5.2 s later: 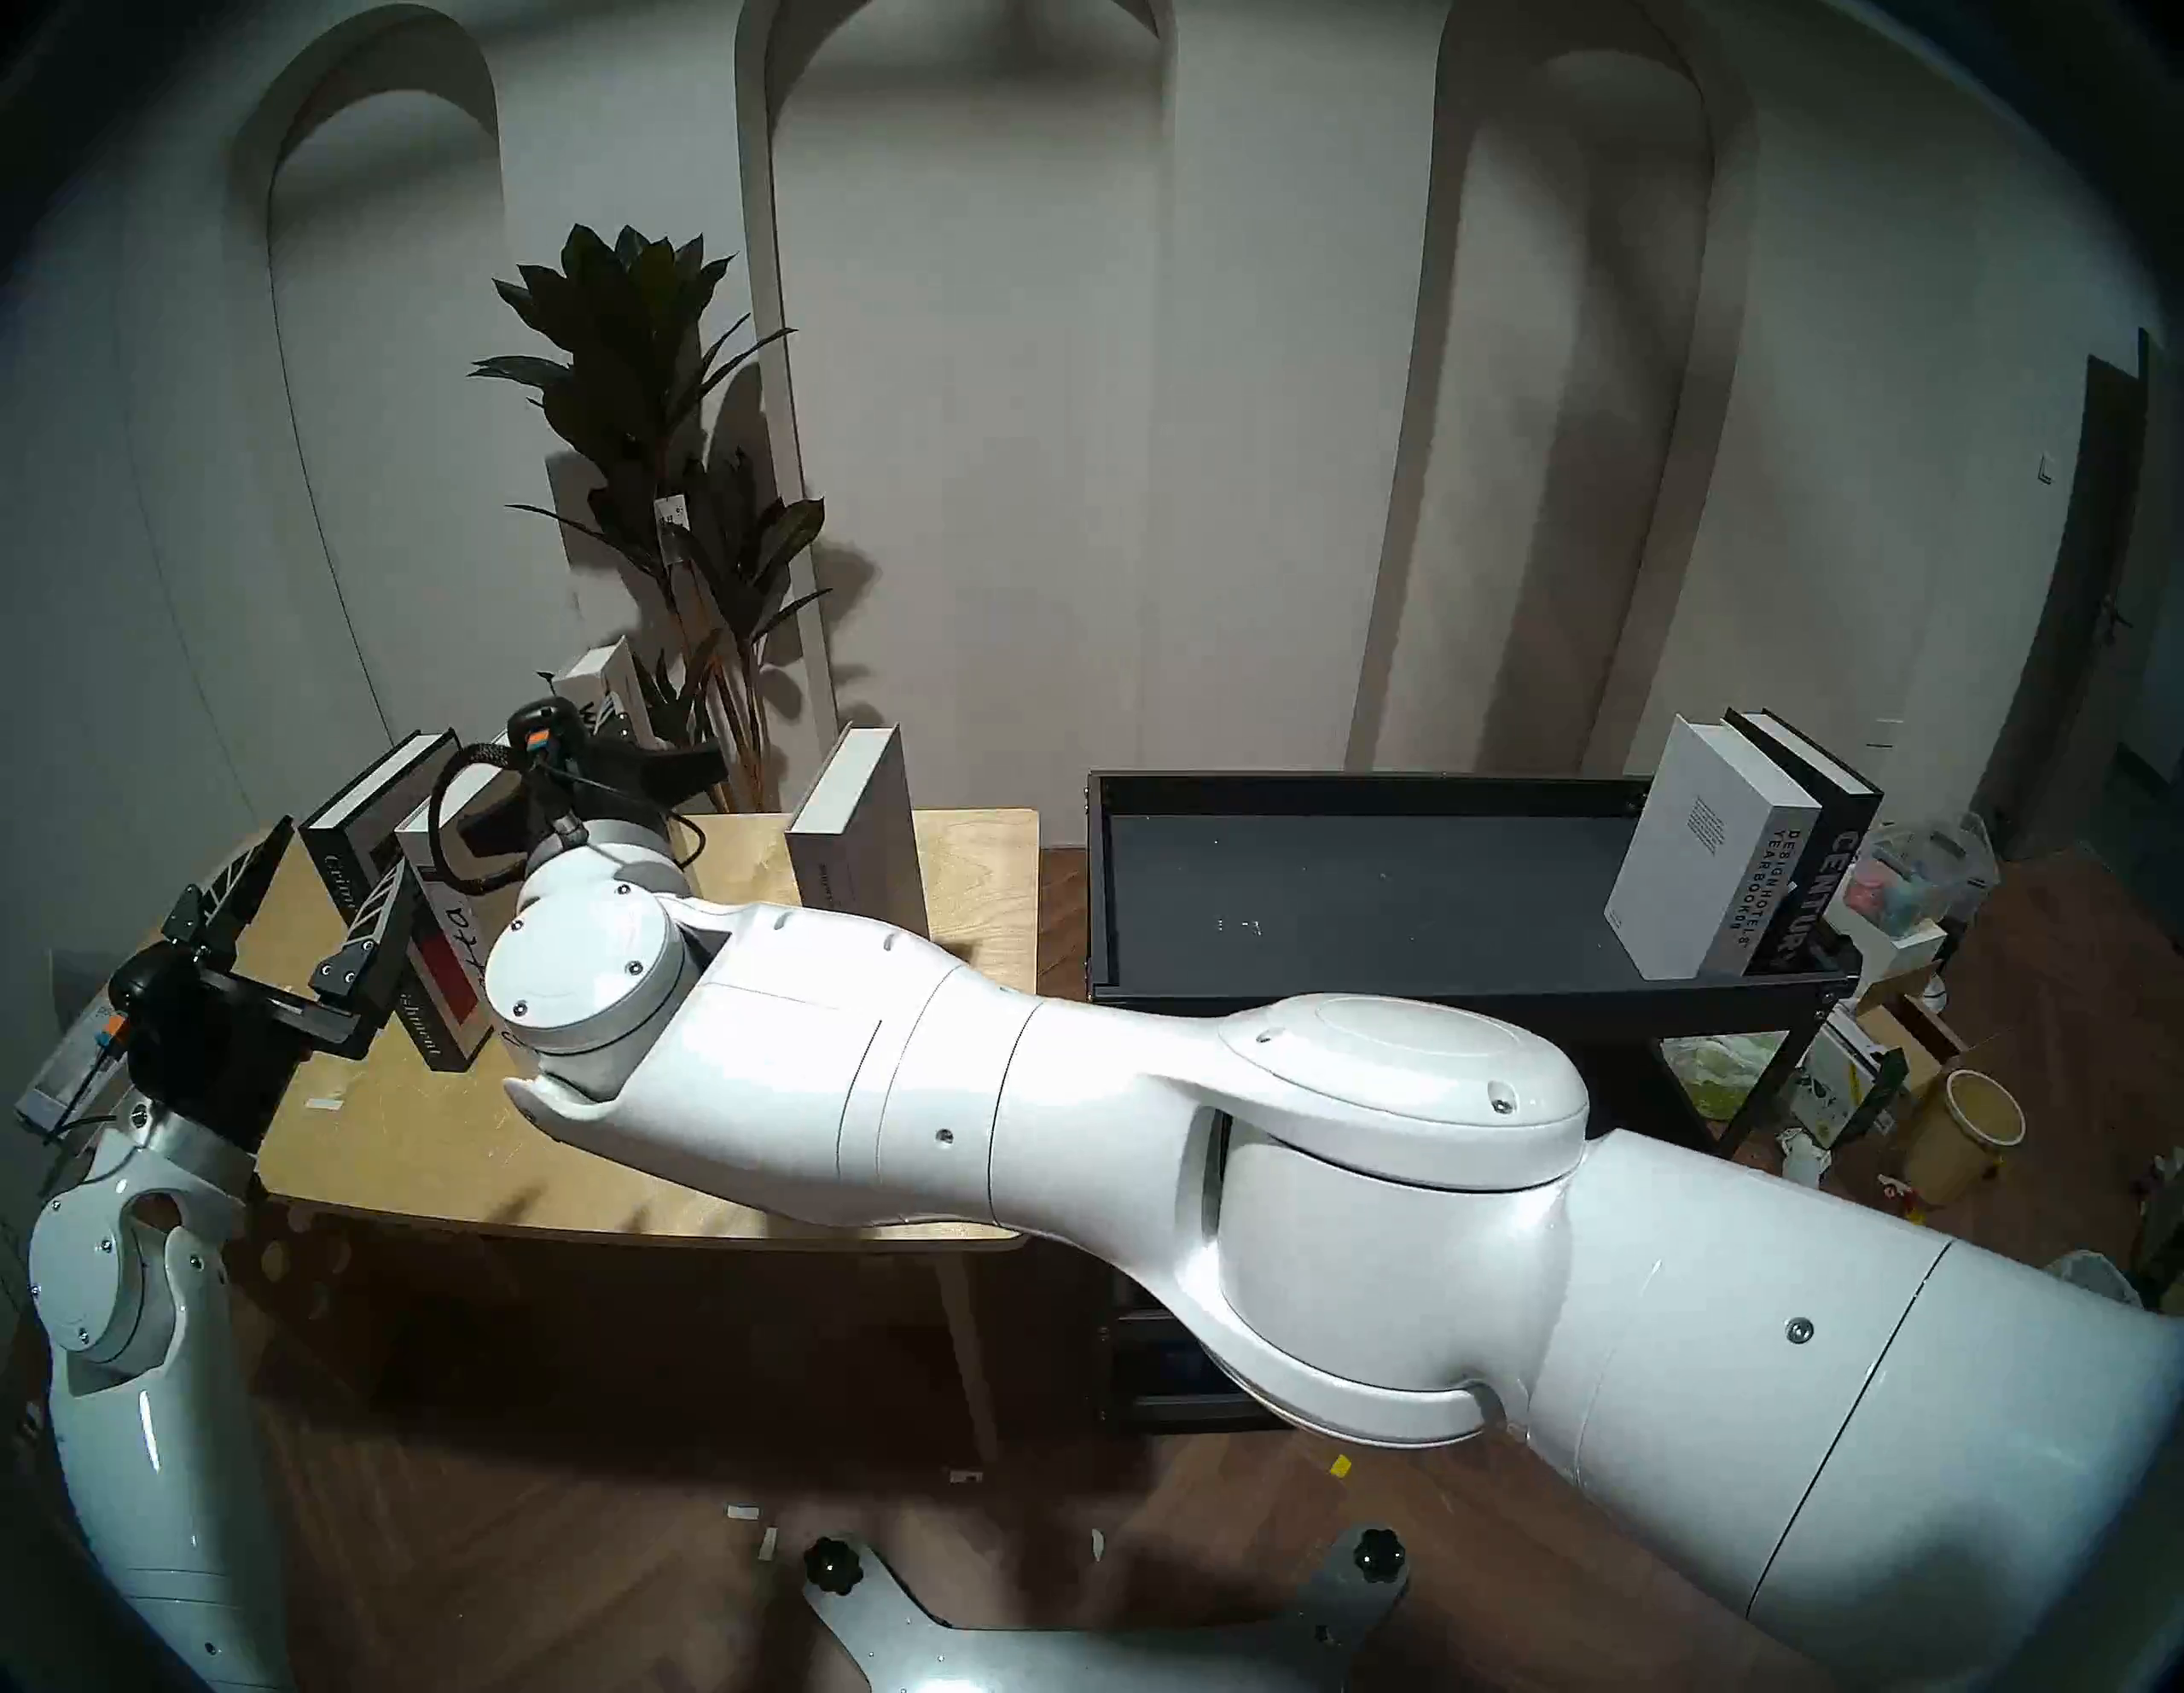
beige illustrated book: [624, 792] [607, 659] [648, 495] [747, 393] [878, 386] [1008, 380] [1127, 414] [1243, 457] [1340, 505] [1424, 556] [1474, 623]
robot's right gripper: [574, 711]/[551, 718] [554, 555]/[528, 558] [613, 361]/[585, 360] [723, 241]/[695, 236] [826, 180]/[796, 174] [997, 235]/[969, 227] [1157, 305]/[1130, 298] [1263, 339]/[1236, 334] [1347, 365]/[1321, 360] [1441, 413]/[1416, 410] [1483, 483]/[1460, 484]

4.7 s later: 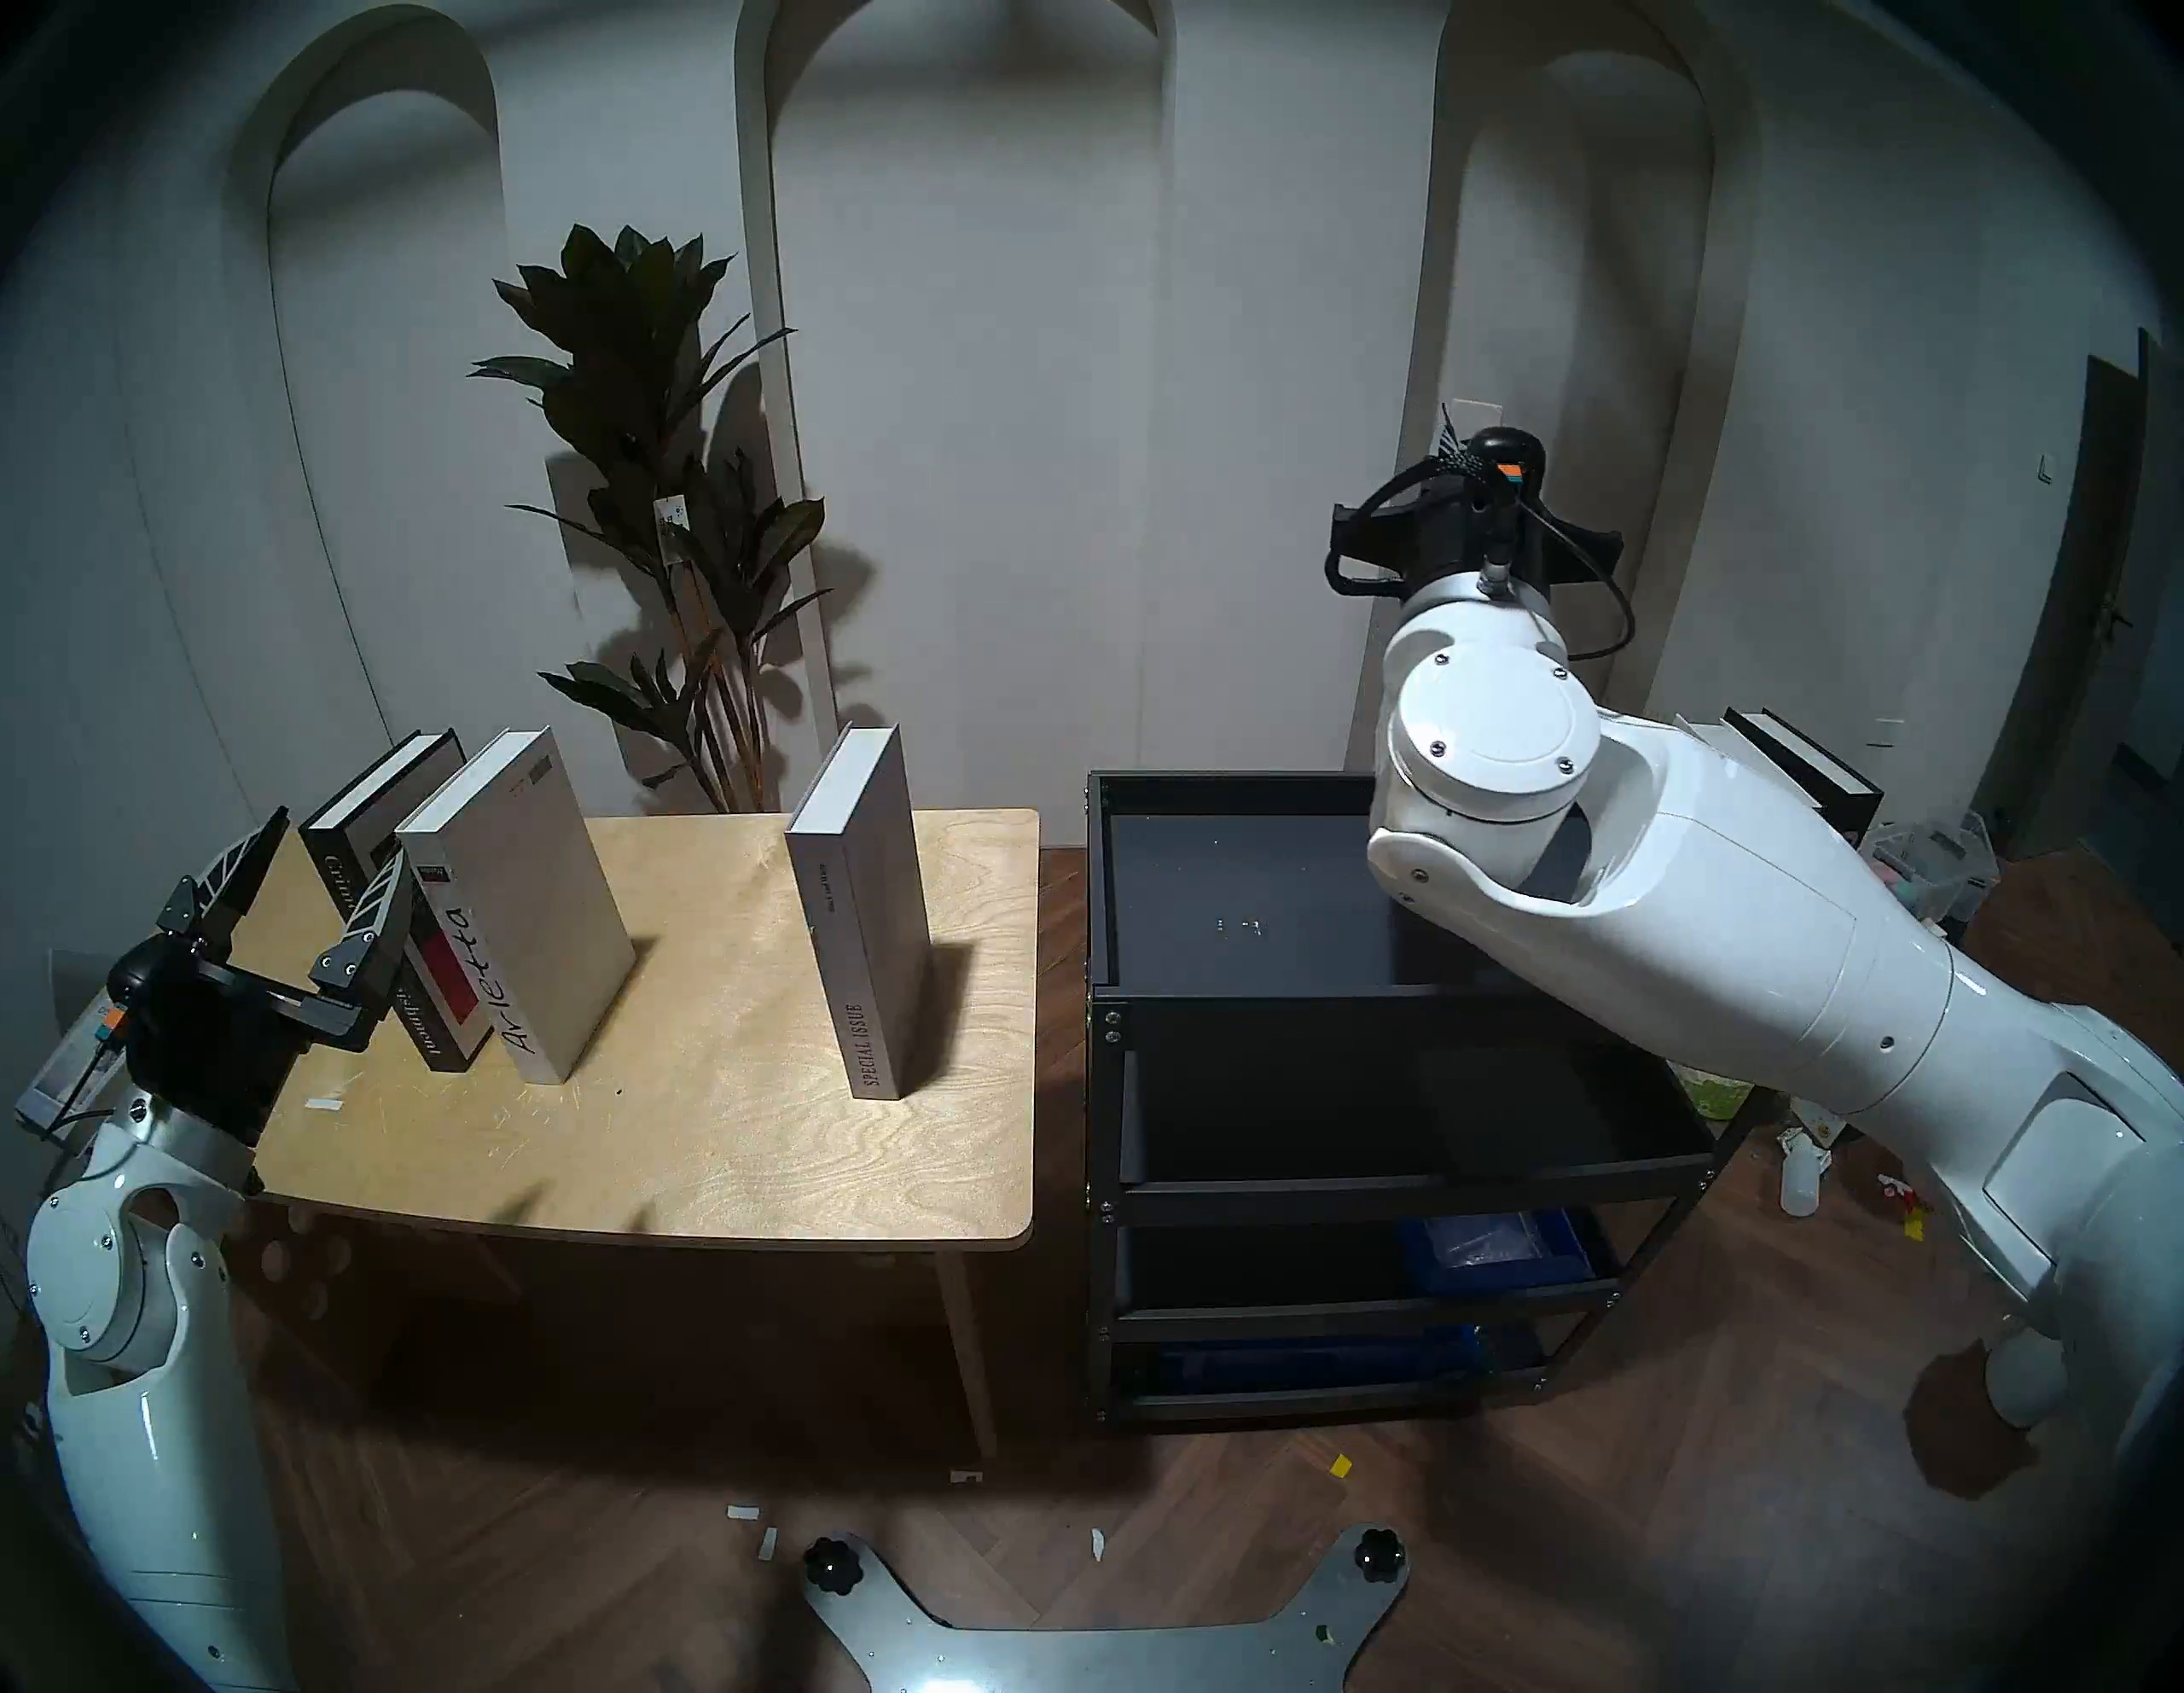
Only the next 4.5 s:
beige illustrated book: [1457, 577] [1481, 652] [1525, 683] [1535, 690] [1558, 705] [1565, 701] [1566, 692] [1575, 710] [1592, 738] [1624, 762]
robot's right gripper: [1466, 436]/[1441, 434] [1478, 502]/[1454, 503] [1531, 529]/[1509, 533] [1548, 550]/[1528, 555] [1589, 536]/[1570, 540] [1634, 565]/[1619, 565] [1637, 531]/[1621, 533] [1624, 576]/[1607, 578] [1642, 602]/[1626, 603] [1682, 626]/[1666, 628]

